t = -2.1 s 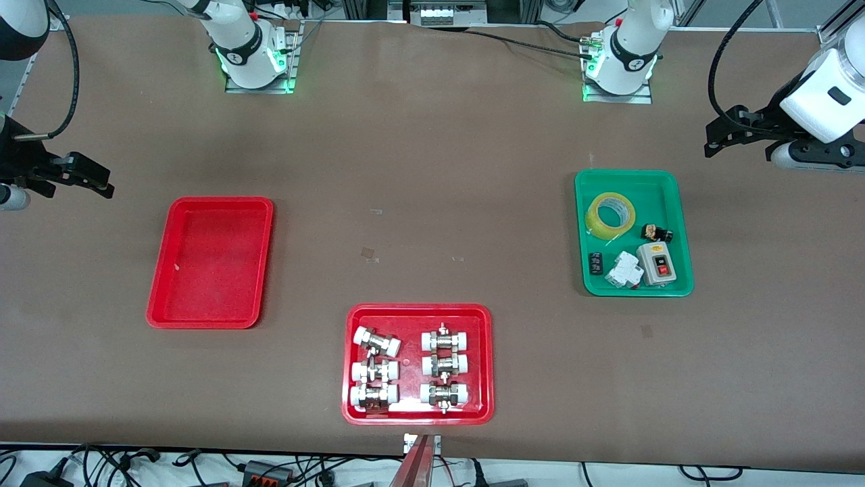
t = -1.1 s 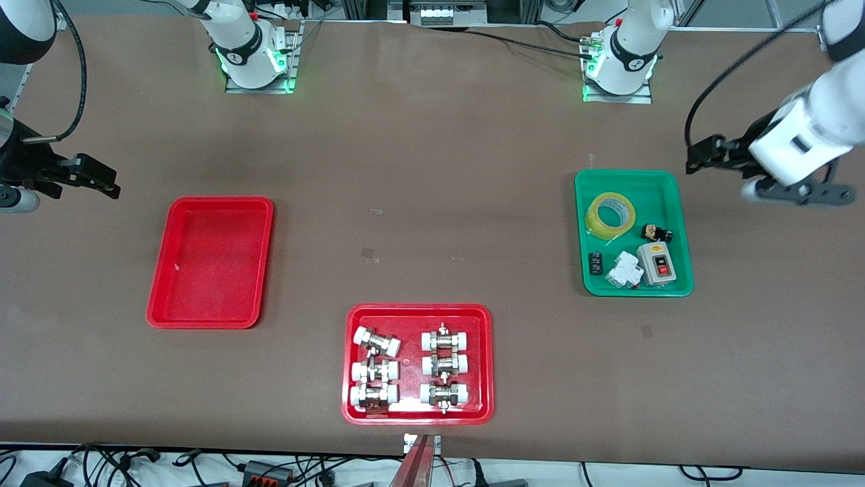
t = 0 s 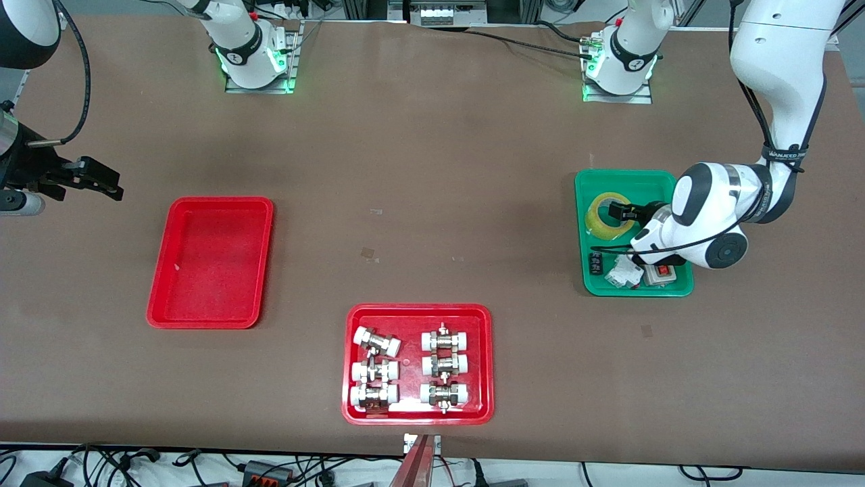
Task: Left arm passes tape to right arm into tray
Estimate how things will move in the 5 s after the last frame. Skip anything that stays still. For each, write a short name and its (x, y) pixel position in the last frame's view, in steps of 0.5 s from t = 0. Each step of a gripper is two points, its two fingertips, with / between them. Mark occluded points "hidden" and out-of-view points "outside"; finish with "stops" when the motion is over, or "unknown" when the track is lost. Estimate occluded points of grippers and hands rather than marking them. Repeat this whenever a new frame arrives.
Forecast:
yellow tape roll: (610, 215) (610, 215) (612, 212) (615, 210) (629, 188) (574, 170) (427, 194) (370, 213) (377, 224) stops
robot's left gripper: (613, 206)/(647, 207) (616, 210)/(643, 210) (627, 210)/(641, 212) (632, 209)/(639, 211) (657, 202)/(666, 204) (608, 167)/(616, 172) (427, 186)/(437, 186) (386, 209)/(395, 206) (394, 214)/(403, 213) stops
robot's right gripper: (65, 196)/(118, 196) (65, 196)/(118, 196) (65, 196)/(118, 196) (66, 196)/(119, 196) (69, 196)/(121, 196) (114, 215)/(159, 210) (207, 220)/(239, 208) (263, 241)/(280, 217) (303, 253)/(311, 221) (334, 250)/(340, 216) (343, 250)/(350, 216)

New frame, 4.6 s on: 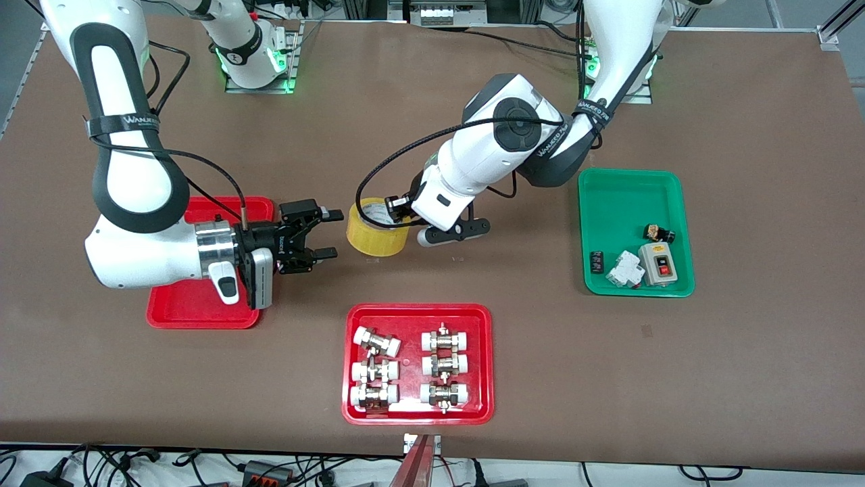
yellow tape roll: (378, 226) (378, 226) (378, 226) (378, 227) (380, 229) (383, 230) (386, 232) (370, 237) (303, 254) (213, 268) (214, 264)
robot's left gripper: (394, 218)/(403, 217) (394, 218)/(403, 217) (394, 218)/(403, 217) (394, 219)/(403, 217) (395, 219)/(404, 218) (399, 233)/(424, 228) (487, 208)/(528, 192) (582, 152)/(630, 131) (608, 152)/(659, 131) (614, 153)/(665, 134) (629, 164)/(682, 149)
robot's right gripper: (336, 250)/(342, 216) (346, 249)/(352, 215) (351, 247)/(357, 213) (356, 244)/(362, 214) (361, 237)/(364, 218) (365, 242)/(369, 223) (365, 241)/(369, 221) (356, 243)/(360, 224) (285, 263)/(295, 251) (187, 262)/(196, 261) (202, 258)/(208, 259)

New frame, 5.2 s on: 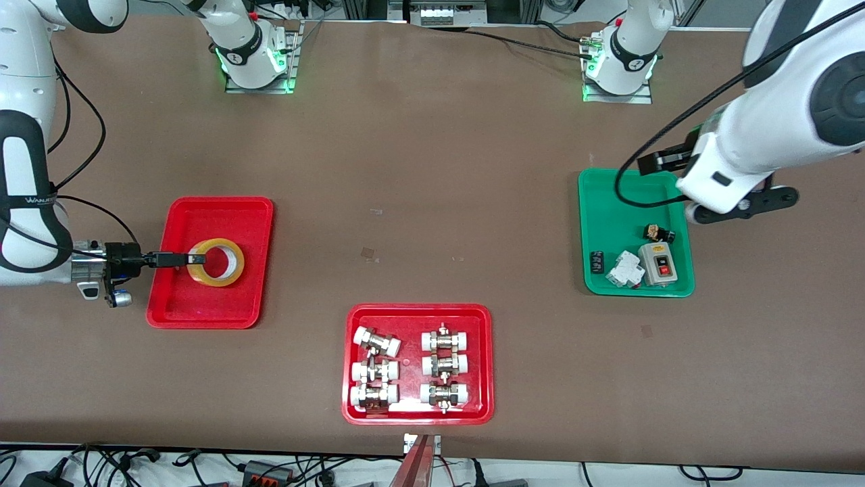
yellow tape roll: (215, 262) (207, 271) (203, 273) stops
robot's left gripper: (650, 166)/(705, 154) (670, 152)/(726, 143) (689, 155)/(745, 147) (688, 155)/(744, 147) (694, 158)/(750, 150) (692, 165)/(748, 166) (706, 173)/(763, 180) stops
robot's right gripper: (197, 257)/(205, 258) (194, 261)/(215, 257) (174, 262)/(207, 259) (156, 264)/(195, 264) (72, 241)/(124, 247) (36, 229)/(91, 237) (16, 237)/(75, 240) (36, 203)/(92, 206) (46, 196)/(101, 199) (43, 190)/(99, 192) (50, 181)/(104, 183)

